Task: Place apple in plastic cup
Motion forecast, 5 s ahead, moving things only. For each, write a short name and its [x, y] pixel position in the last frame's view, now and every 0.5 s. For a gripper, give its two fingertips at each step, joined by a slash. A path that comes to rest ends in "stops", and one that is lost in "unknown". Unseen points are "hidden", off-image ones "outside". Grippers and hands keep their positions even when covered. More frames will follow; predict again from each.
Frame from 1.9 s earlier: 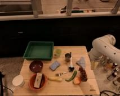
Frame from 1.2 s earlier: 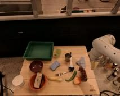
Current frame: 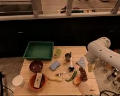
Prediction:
robot's right gripper: [90, 71]/[85, 58] [88, 73]/[83, 59] [85, 75]/[80, 61] [83, 77]/[77, 64] [81, 79]/[75, 66] [78, 81]/[72, 67] [78, 81]/[72, 68] [79, 84]/[72, 70] [79, 86]/[72, 72] [79, 86]/[73, 73] [78, 84]/[74, 76]

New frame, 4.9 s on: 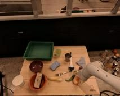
red-yellow apple: [77, 81] [76, 78] [75, 75] [74, 72] [74, 69] [73, 66] [72, 63] [71, 61] [70, 59] [70, 58] [69, 56]
robot's right gripper: [79, 85]/[74, 75] [77, 81]/[76, 79] [79, 79]/[78, 79] [79, 78]/[79, 77] [77, 72]/[76, 71] [73, 67]/[73, 67] [72, 65]/[70, 62] [70, 61]/[70, 60] [70, 58]/[70, 57] [70, 56]/[69, 55] [69, 55]/[69, 54]

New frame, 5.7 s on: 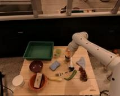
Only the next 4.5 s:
red-yellow apple: [68, 54] [67, 52] [66, 51] [65, 50] [63, 49] [60, 48] [58, 48] [58, 48] [58, 49] [58, 51]
robot's right gripper: [68, 54]/[68, 54] [67, 53]/[66, 52] [65, 52]/[65, 51] [64, 51]/[63, 50] [63, 50]/[62, 49] [60, 49]/[59, 49] [58, 49]/[57, 49] [61, 51]/[54, 47] [62, 52]/[53, 46] [63, 52]/[53, 46]

